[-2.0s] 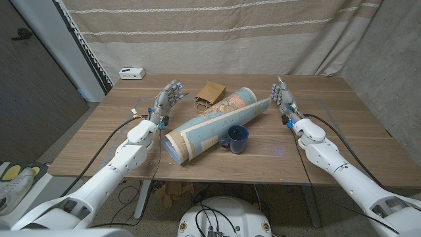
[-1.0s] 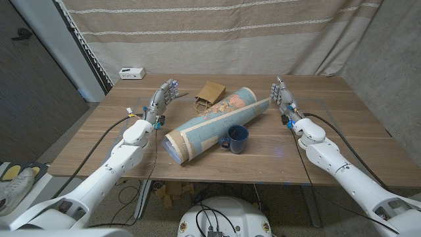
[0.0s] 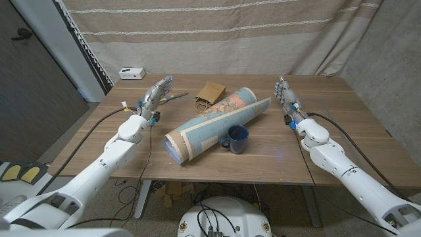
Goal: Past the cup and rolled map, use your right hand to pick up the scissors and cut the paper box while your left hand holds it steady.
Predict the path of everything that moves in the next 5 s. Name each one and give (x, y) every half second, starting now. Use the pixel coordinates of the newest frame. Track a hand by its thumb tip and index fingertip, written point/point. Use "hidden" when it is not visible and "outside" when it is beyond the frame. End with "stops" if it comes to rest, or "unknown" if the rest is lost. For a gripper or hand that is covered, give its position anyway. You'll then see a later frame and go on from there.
left robot hand: (170, 80)/(170, 76) (170, 78)/(170, 75) (171, 77)/(168, 75) (172, 77)/(167, 73) (174, 77)/(168, 73) (177, 80)/(170, 74) (177, 82)/(169, 74) stops
right robot hand: (277, 84)/(280, 76) (279, 84)/(282, 77) (281, 84)/(284, 77) (283, 85)/(286, 78) (284, 85)/(287, 78) (285, 84)/(286, 77) (286, 84)/(287, 76) (287, 84)/(289, 76) stops

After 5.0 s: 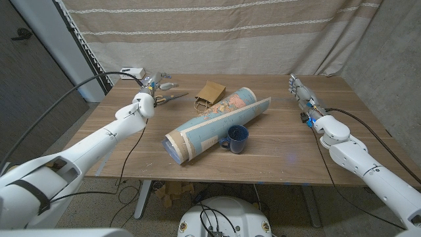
left robot hand: (178, 85)/(171, 76) (178, 86)/(170, 77) (178, 87)/(172, 79) (178, 88)/(174, 80) (180, 90)/(177, 82) (181, 93)/(178, 85) (180, 95)/(178, 88) (179, 97)/(178, 90) (178, 99)/(177, 92) stops

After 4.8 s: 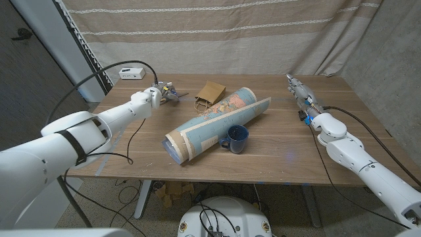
scissors with yellow-grey handles: (170, 98) (170, 98) (170, 99) (170, 100) (170, 101) (171, 104) (172, 104) (171, 99) (171, 94) (171, 89) (171, 84)
left robot hand: (178, 99)/(177, 94) (178, 99)/(176, 94) (177, 99)/(176, 95) (177, 100)/(176, 95) (176, 101)/(176, 96) (177, 104)/(176, 99) (177, 103)/(176, 98) (177, 96)/(176, 91) (177, 91)/(176, 86) (177, 85)/(175, 81) (177, 80)/(173, 77)
right robot hand: (288, 89)/(287, 74) (286, 92)/(286, 75) (285, 92)/(287, 75) (285, 93)/(289, 76) (285, 95)/(291, 76) (287, 95)/(293, 77) (287, 96)/(295, 77) stops

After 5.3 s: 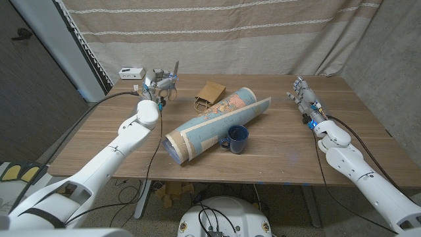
scissors with yellow-grey handles: (172, 83) (176, 79) (179, 76) (180, 76) (181, 74) (182, 72) (183, 69) (184, 70) (185, 70) (187, 69) (189, 67)
left robot hand: (176, 79)/(173, 75) (179, 76)/(175, 72) (181, 73)/(177, 68) (181, 72)/(176, 68) (180, 68)/(176, 65) (181, 66)/(176, 62) (179, 63)/(175, 60) (179, 63)/(175, 60) (181, 63)/(177, 59) (182, 63)/(179, 59) (184, 60)/(181, 56)
right robot hand: (287, 93)/(299, 77) (290, 92)/(301, 76) (292, 91)/(304, 75) (294, 89)/(306, 74) (294, 89)/(307, 74) (293, 89)/(305, 74) (294, 88)/(305, 74) (293, 88)/(304, 74) (292, 85)/(301, 71) (291, 82)/(298, 68) (291, 80)/(296, 66)

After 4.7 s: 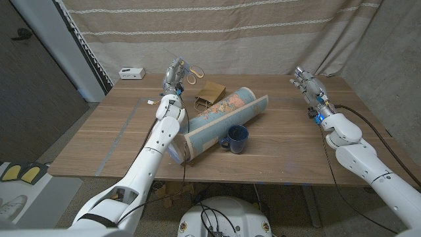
scissors with yellow-grey handles: (188, 69) (190, 65) (192, 61) (194, 58) (193, 56) (192, 56) (191, 57) (188, 55) (184, 52) (182, 50) (188, 50)
left robot hand: (183, 63)/(180, 59) (185, 59)/(182, 55) (186, 55)/(184, 51) (187, 52)/(185, 47) (187, 50)/(185, 45) (185, 50)/(183, 45) (184, 52)/(182, 47) (181, 50)/(179, 45) (176, 46)/(173, 41) (174, 44)/(172, 39) (180, 45)/(177, 40)
right robot hand: (291, 80)/(297, 67) (290, 80)/(295, 65) (290, 79)/(293, 63) (290, 77)/(293, 62) (290, 78)/(293, 62) (289, 78)/(292, 63) (288, 76)/(290, 61) (285, 76)/(287, 62) (284, 76)/(285, 61) (282, 76)/(282, 61) (280, 76)/(280, 61)

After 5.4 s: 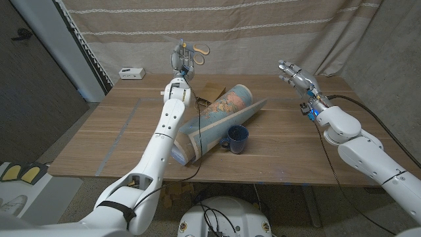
scissors with yellow-grey handles: (192, 50) (198, 52) (199, 52) (200, 52) (200, 52) (201, 53) (203, 54) (205, 54) (207, 54) (205, 53) (203, 51)
left robot hand: (184, 45)/(182, 41) (190, 47)/(187, 42) (192, 47)/(189, 42) (193, 46)/(190, 42) (194, 46)/(192, 42) (195, 48)/(193, 43) (197, 49)/(195, 44) (199, 49)/(197, 44) (201, 49)/(199, 44) (199, 48)/(197, 43) (198, 46)/(196, 41)
right robot hand: (280, 76)/(279, 61) (278, 76)/(278, 61) (275, 72)/(274, 59) (271, 68)/(270, 58) (266, 64)/(265, 56) (262, 64)/(262, 55) (258, 63)/(258, 53) (254, 64)/(254, 53) (248, 65)/(249, 54) (243, 65)/(244, 54) (239, 66)/(240, 54)

